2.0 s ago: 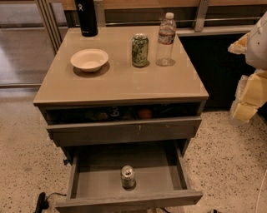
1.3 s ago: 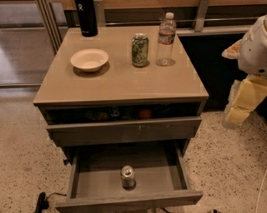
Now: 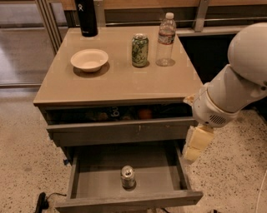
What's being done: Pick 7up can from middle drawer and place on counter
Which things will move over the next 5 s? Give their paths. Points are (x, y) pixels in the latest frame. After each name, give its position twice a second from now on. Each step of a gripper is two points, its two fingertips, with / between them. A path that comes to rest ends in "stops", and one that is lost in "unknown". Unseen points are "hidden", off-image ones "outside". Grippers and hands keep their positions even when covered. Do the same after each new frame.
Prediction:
robot gripper: (187, 161)/(184, 100) (182, 163)/(183, 102) (173, 170)/(176, 111) (163, 180)/(166, 123) (150, 189)/(155, 134) (142, 193)/(148, 137) (138, 196)/(142, 141) (135, 191)/(138, 147) (132, 185)/(135, 152) (131, 186)/(133, 153) (129, 188)/(132, 154)

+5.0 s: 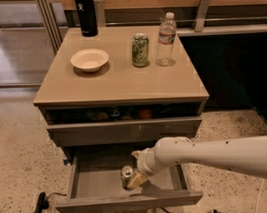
robot gripper: (129, 188)/(132, 154) (128, 185)/(129, 158) (127, 189)/(129, 155) (125, 187)/(126, 158) (123, 188)/(124, 159) (123, 190)/(123, 159) (122, 191)/(123, 160) (123, 189)/(123, 163) (123, 188)/(122, 166) (124, 187)/(122, 168) (124, 186)/(123, 166)

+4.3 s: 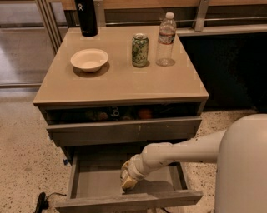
silver 7up can: (128, 179) (129, 178) (129, 176) (130, 175) (131, 172) (132, 169) (134, 161) (136, 149) (138, 137) (139, 125) (139, 112)
robot gripper: (123, 187)/(122, 168) (124, 186)/(123, 167) (124, 185)/(123, 166) (124, 183)/(123, 163) (125, 180)/(124, 160) (126, 177)/(125, 156) (127, 168)/(126, 146) (128, 156)/(128, 133) (128, 144)/(129, 120) (129, 132)/(130, 107) (129, 118)/(130, 94)

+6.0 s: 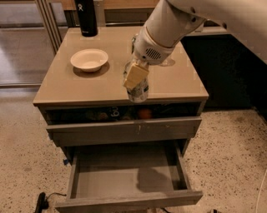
silver 7up can: (136, 82) (133, 78) (131, 75) (130, 74) (130, 72) (131, 72) (129, 73) (127, 74) (129, 77) stops
robot gripper: (126, 86)/(129, 66) (123, 82)/(126, 63) (121, 79)/(124, 61) (120, 76)/(123, 59) (120, 74)/(123, 57) (121, 72)/(123, 56) (120, 73)/(123, 58) (118, 74)/(121, 59) (120, 77)/(123, 61) stops

